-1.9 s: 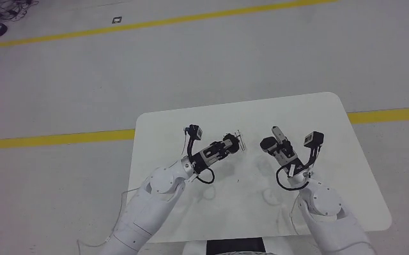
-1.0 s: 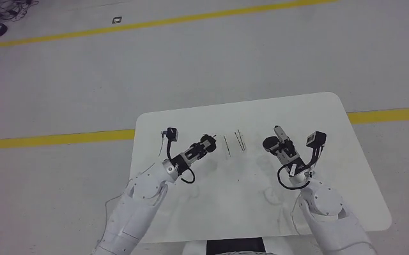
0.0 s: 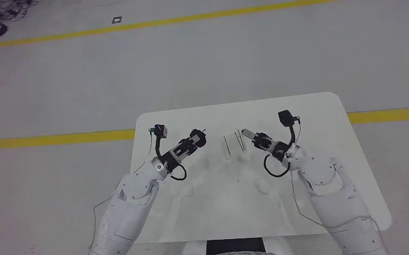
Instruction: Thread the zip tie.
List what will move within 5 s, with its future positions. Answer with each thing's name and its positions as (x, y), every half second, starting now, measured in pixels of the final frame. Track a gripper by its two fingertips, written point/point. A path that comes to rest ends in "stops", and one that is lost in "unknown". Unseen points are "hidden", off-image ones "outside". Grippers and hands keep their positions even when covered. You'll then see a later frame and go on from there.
robot's right gripper: (241, 131)/(256, 140) (235, 134)/(255, 138) (214, 141)/(240, 135) (212, 147)/(238, 141) (210, 149)/(235, 144) (208, 147)/(234, 142) (210, 146)/(237, 140) (218, 145)/(231, 142) (222, 145)/(231, 143) (223, 144)/(228, 143) (223, 145)/(226, 144)

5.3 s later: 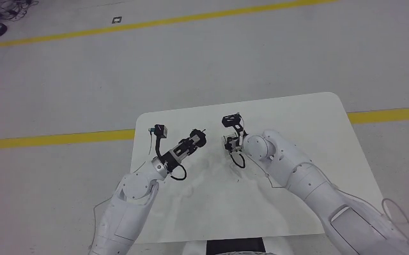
black zip tie: (197, 136) (197, 136) (197, 136) (197, 136) (198, 138) (202, 146) (203, 148) (203, 150) stops
black zip tie: (227, 145) (227, 145) (227, 143) (227, 140) (228, 135) (226, 122) (222, 123) (222, 131) (222, 136) (221, 137) (217, 137)
robot's left gripper: (202, 132)/(202, 132) (202, 132)/(202, 132) (202, 132)/(202, 132) (202, 132)/(202, 132) (202, 132)/(202, 132) (207, 143)/(207, 143) (208, 143)/(208, 143) (207, 146)/(207, 146) stops
robot's right gripper: (222, 145)/(226, 144) (222, 145)/(223, 145) (224, 141)/(224, 141) (223, 136)/(223, 136) (223, 135)/(223, 135) (220, 120)/(221, 120) (217, 119)/(217, 119) (219, 128)/(219, 128) (217, 133)/(217, 133) (216, 134)/(216, 134) (212, 133)/(213, 133)

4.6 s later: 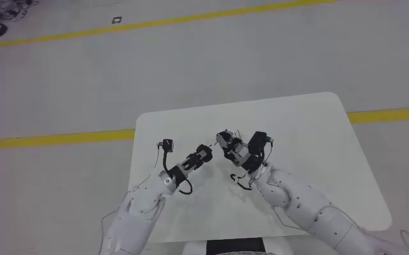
robot's right gripper: (216, 134)/(216, 134) (212, 133)/(212, 133) (211, 133)/(211, 133) (211, 135)/(211, 135) (212, 135)/(212, 135) (211, 136)/(212, 135) (209, 138)/(209, 138) (212, 136)/(212, 135) (211, 137)/(212, 137) stops

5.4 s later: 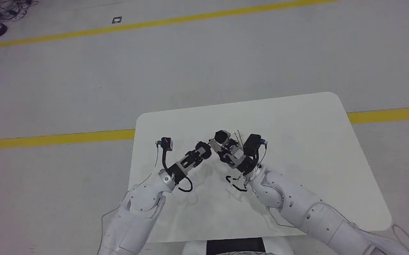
black zip tie: (214, 140) (213, 139) (212, 138) (207, 132) (208, 132) (209, 131) (209, 131) (208, 131) (208, 131) (205, 133) (206, 135)
robot's right gripper: (209, 139)/(214, 133) (216, 153)/(239, 127) (223, 152)/(251, 126) (218, 161)/(244, 131) (213, 164)/(238, 132) (213, 161)/(239, 130) (212, 151)/(223, 138) (206, 152)/(218, 137) (206, 145)/(215, 135) (210, 139)/(211, 137) (213, 139)/(213, 139)

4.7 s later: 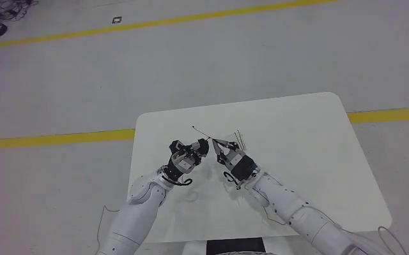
black zip tie: (201, 142) (201, 142) (201, 142) (203, 142) (203, 140) (203, 139) (200, 139) (199, 139) (198, 141) (189, 144) (183, 146)
black zip tie: (203, 134) (207, 135) (210, 138) (212, 139) (214, 142) (217, 144) (215, 142) (214, 142) (214, 145) (206, 147) (201, 148)
robot's left gripper: (205, 140)/(205, 140) (205, 140)/(205, 140) (205, 140)/(205, 140) (206, 139)/(206, 138) (206, 138)/(206, 137) (206, 137)/(206, 136) (205, 136)/(205, 136) (202, 137)/(202, 137) (204, 139)/(203, 139) (187, 142)/(187, 142) (185, 143)/(185, 143)
robot's right gripper: (211, 139)/(211, 138) (214, 140)/(214, 140) (215, 144)/(215, 143) (217, 144)/(218, 144) (217, 145)/(218, 144) (217, 146)/(217, 145) (217, 146)/(217, 145) (236, 144)/(262, 124) (246, 143)/(277, 121) stops

